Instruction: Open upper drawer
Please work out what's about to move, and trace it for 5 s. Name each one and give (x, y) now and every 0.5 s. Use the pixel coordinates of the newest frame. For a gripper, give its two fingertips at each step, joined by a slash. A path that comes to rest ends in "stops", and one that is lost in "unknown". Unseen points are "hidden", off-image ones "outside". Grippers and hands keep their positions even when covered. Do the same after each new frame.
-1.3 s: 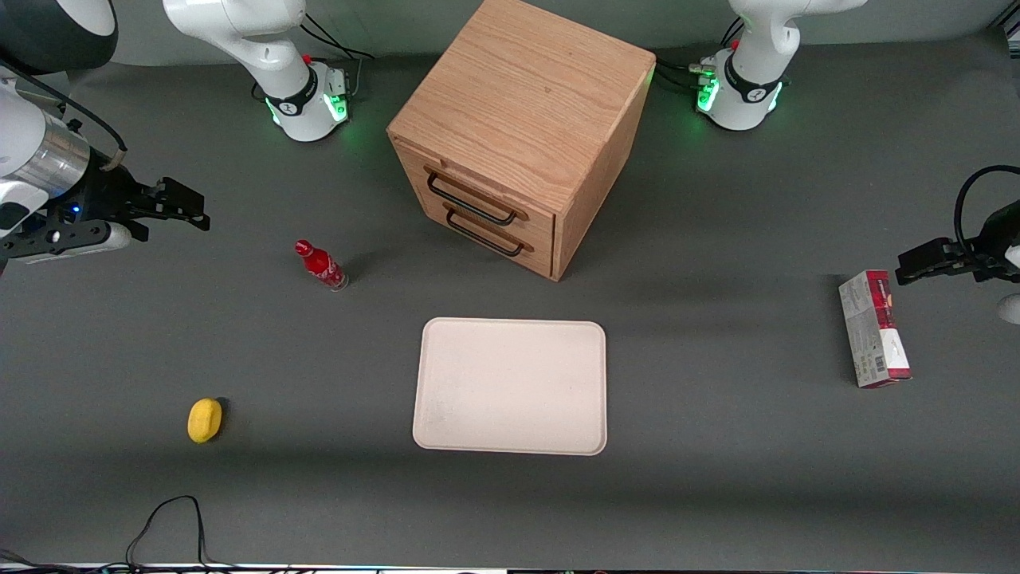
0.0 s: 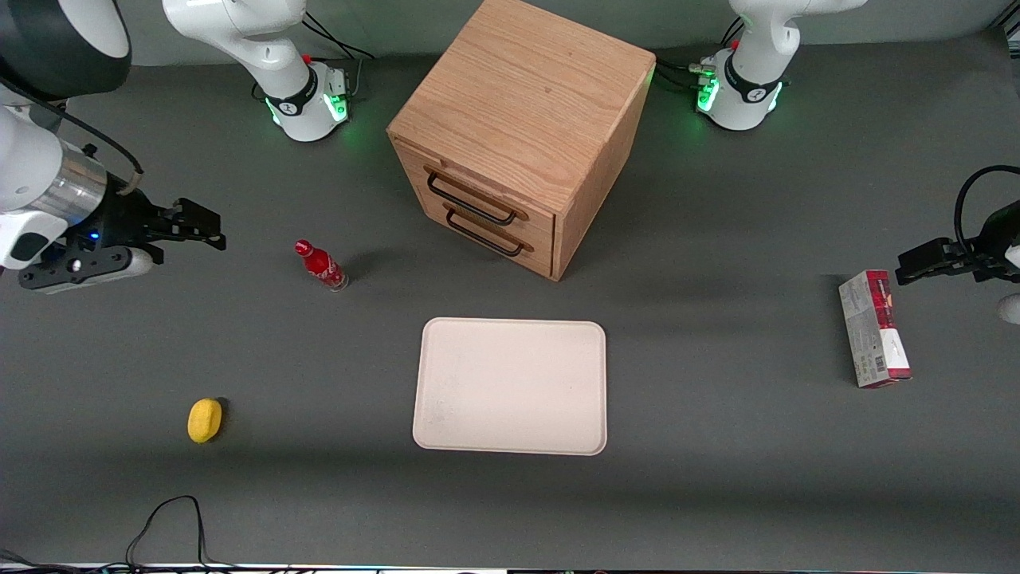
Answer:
wooden upper drawer with black handle: (515, 137) (515, 137) (515, 137) (515, 137) (515, 137) (515, 137) (511, 142) (500, 159) (488, 179) (475, 199) (463, 217)
gripper: (164, 257)/(222, 245) (254, 263)/(310, 240) (376, 260)/(418, 224) (419, 253)/(449, 209) (444, 242)/(471, 198) (448, 246)/(474, 204) (449, 253)/(475, 212) (433, 267)/(461, 227) (416, 294)/(447, 256) (397, 320)/(427, 281) (382, 334)/(413, 295)

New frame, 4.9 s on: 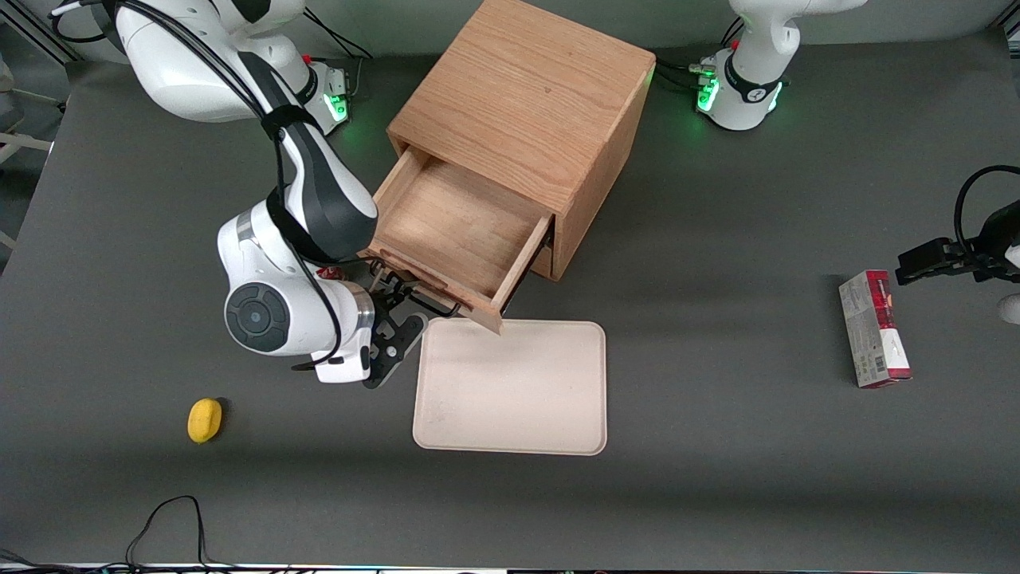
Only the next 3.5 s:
wooden upper drawer with black handle: (464, 215) (456, 228) (446, 244) (440, 254) stops
gripper: (383, 332)/(414, 293) (380, 346)/(411, 306) (356, 364)/(388, 325) (347, 371)/(380, 333) (339, 376)/(373, 337) (269, 342)/(307, 298) (161, 277)/(210, 246) (157, 261)/(210, 246)

